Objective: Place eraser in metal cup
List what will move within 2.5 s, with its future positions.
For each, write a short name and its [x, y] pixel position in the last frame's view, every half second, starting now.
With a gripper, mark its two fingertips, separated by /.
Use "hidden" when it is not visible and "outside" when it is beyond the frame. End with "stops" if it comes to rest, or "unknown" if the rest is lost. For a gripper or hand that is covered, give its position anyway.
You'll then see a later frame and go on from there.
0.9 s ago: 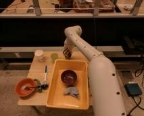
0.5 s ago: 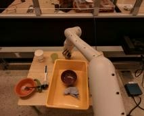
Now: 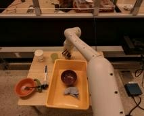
robot's right gripper: [66, 52]/[66, 51] [66, 52]/[65, 51] [66, 51]/[66, 51] [68, 53]/[63, 49] [70, 54]/[60, 48] [71, 54]/[61, 47]

